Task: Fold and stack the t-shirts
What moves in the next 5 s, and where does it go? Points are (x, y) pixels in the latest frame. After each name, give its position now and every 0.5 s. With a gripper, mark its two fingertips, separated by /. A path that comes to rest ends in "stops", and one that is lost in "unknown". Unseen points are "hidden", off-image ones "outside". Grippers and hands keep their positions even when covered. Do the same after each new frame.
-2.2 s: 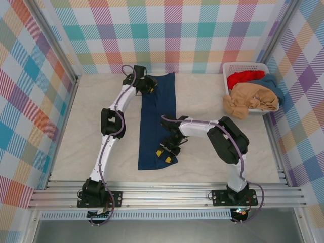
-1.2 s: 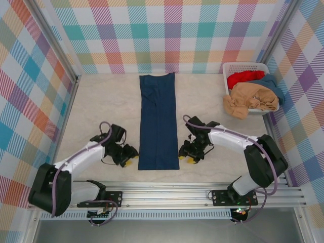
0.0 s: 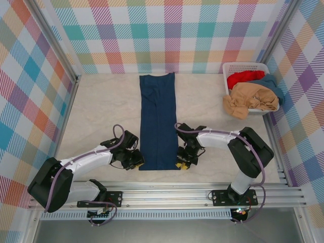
navy printed t-shirt: (158, 123) (158, 123) (158, 123) (158, 123) (159, 126) (159, 125) (159, 118) (159, 114) stops
robot's left gripper: (140, 164)/(142, 163) (137, 164)/(142, 161) (136, 170)/(142, 168) (142, 167)/(143, 166) (142, 163)/(142, 163) (138, 173)/(138, 173) (140, 140)/(140, 139) (142, 113)/(142, 113) (140, 110)/(145, 107) (136, 143)/(142, 138) (140, 142)/(145, 137)
robot's right gripper: (178, 167)/(181, 168) (174, 165)/(174, 165) (177, 166)/(177, 166) (177, 166)/(177, 166) (178, 166)/(178, 166) (180, 172)/(180, 172) (173, 137)/(173, 137) (174, 112)/(174, 112) (173, 106)/(180, 111) (173, 134)/(182, 139) (173, 137)/(178, 140)

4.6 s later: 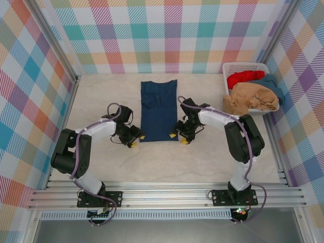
navy printed t-shirt: (159, 112) (159, 112) (160, 113) (161, 130) (162, 138) (163, 133) (163, 130) (162, 129) (162, 127) stops
robot's left gripper: (137, 144)/(143, 138) (140, 142)/(144, 138) (145, 137)/(145, 137) (145, 160)/(145, 160) (142, 163)/(142, 163) (140, 142)/(140, 142) (142, 122)/(142, 122) (141, 116)/(141, 116) (144, 111)/(144, 111) (144, 107)/(149, 103) (159, 124)/(164, 120)
robot's right gripper: (173, 137)/(181, 141) (173, 136)/(176, 139) (174, 137)/(174, 137) (177, 156)/(177, 156) (183, 164)/(183, 164) (181, 141)/(181, 141) (179, 124)/(179, 124) (177, 115)/(177, 115) (177, 113)/(177, 113) (179, 106)/(184, 111) (186, 119)/(191, 122)

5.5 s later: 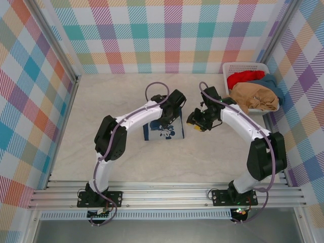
navy printed t-shirt: (163, 125) (141, 117) (122, 109) (113, 102) (104, 95) (97, 91) (93, 94) stops
robot's left gripper: (166, 124)/(173, 117) (160, 129)/(166, 124) (113, 114)/(119, 109) (97, 100)/(103, 96) (97, 93)/(101, 87) (91, 99)/(95, 94) (90, 100)/(96, 94) (84, 94)/(95, 79) (78, 135)/(95, 125) (91, 129)/(107, 122) (98, 123)/(114, 119)
robot's right gripper: (189, 124)/(195, 127) (192, 126)/(198, 130) (193, 130)/(199, 134) (197, 135)/(203, 140) (197, 138)/(202, 143) (196, 135)/(202, 140) (196, 135)/(203, 140) (199, 116)/(215, 124) (221, 124)/(240, 128) (219, 121)/(236, 123) (218, 116)/(235, 118)

